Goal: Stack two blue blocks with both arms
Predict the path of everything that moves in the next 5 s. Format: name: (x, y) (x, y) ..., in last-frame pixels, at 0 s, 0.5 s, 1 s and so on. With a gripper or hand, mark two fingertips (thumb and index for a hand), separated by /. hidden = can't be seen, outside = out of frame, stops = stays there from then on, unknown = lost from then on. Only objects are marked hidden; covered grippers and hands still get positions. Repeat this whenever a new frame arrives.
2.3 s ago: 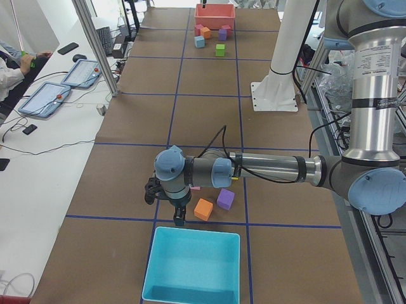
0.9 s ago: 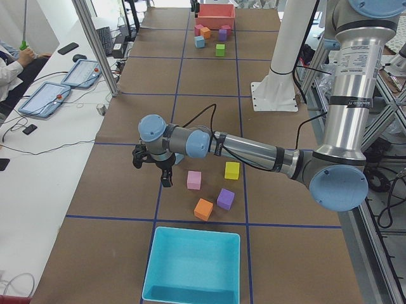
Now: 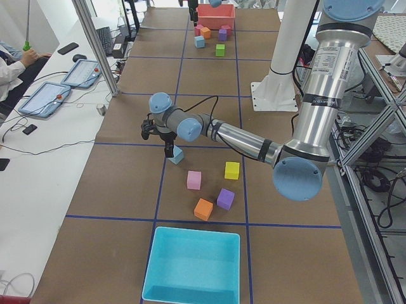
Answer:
robot's left gripper: (172, 156)/(173, 140) (172, 151)/(176, 136) (171, 150)/(177, 136) (169, 148)/(176, 135) (169, 149)/(176, 136) (168, 151)/(176, 138) (168, 153)/(176, 140) stops
robot's right gripper: (196, 26)/(192, 20) (195, 30)/(192, 24) (195, 32)/(193, 26) (197, 35)/(194, 29) (200, 38)/(197, 33) (200, 41)/(197, 35) (201, 41)/(198, 35) (201, 42)/(199, 36) (201, 43)/(198, 38) (200, 44)/(198, 40) (198, 44)/(196, 40)

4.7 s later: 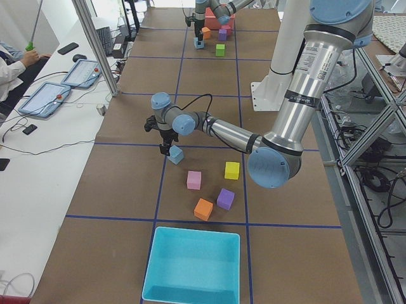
light blue block: (175, 155) (175, 155) (175, 155) (176, 154) (177, 153) (175, 144) (172, 134) (170, 125) (169, 120) (168, 115) (172, 105)
light blue block: (199, 43) (195, 42) (192, 40) (190, 47) (189, 55) (189, 65) (188, 75) (188, 83) hidden hidden hidden
robot's left gripper: (168, 155)/(176, 142) (169, 156)/(177, 143) (168, 157)/(177, 145) (170, 157)/(178, 144) (172, 157)/(180, 145) (174, 154)/(179, 147) (170, 141)/(173, 134) (168, 127)/(168, 120) (167, 121)/(167, 113) (167, 118)/(166, 111) (168, 110)/(167, 103)
robot's right gripper: (199, 44)/(197, 40) (196, 43)/(194, 39) (192, 42)/(191, 38) (190, 50)/(189, 45) (189, 56)/(188, 52) (185, 66)/(186, 62) (183, 78)/(184, 73) (187, 88)/(188, 82) (194, 94)/(194, 87) (194, 94)/(195, 85) (186, 87)/(188, 78)

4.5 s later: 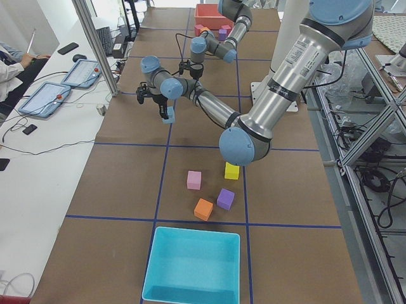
light blue block: (168, 115) (171, 105) (175, 95) (179, 87) (186, 84) (192, 81) (193, 82) stops
robot's left gripper: (167, 119)/(167, 111) (167, 111)/(167, 104) (171, 99)/(170, 93) (178, 90)/(177, 84) (186, 86)/(185, 80) (191, 84)/(191, 78) (194, 85)/(194, 79) (194, 86)/(194, 80) (194, 87)/(194, 77) (191, 81)/(192, 71) (181, 85)/(183, 73)
robot's right gripper: (194, 94)/(195, 86) (187, 88)/(188, 79) (181, 72)/(182, 65) (175, 61)/(176, 54) (173, 57)/(173, 50) (172, 57)/(173, 50) (172, 56)/(173, 49) (172, 56)/(173, 49) (172, 56)/(173, 49) (172, 56)/(173, 49) (170, 49)/(170, 42)

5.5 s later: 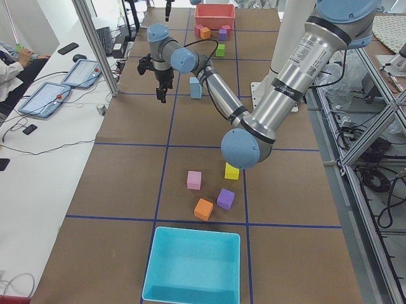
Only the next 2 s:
hand on the left: (25, 49)/(31, 52) (17, 49)/(22, 51) (8, 48)/(13, 49) (2, 49)/(6, 50) (2, 51)/(6, 54)
robot's left gripper: (163, 104)/(170, 90) (153, 144)/(162, 127) (164, 186)/(171, 166) (178, 208)/(184, 186) (181, 212)/(187, 190)
robot's right gripper: (167, 20)/(168, 14) (184, 8)/(183, 2) (192, 4)/outside (195, 2)/outside (195, 3)/outside

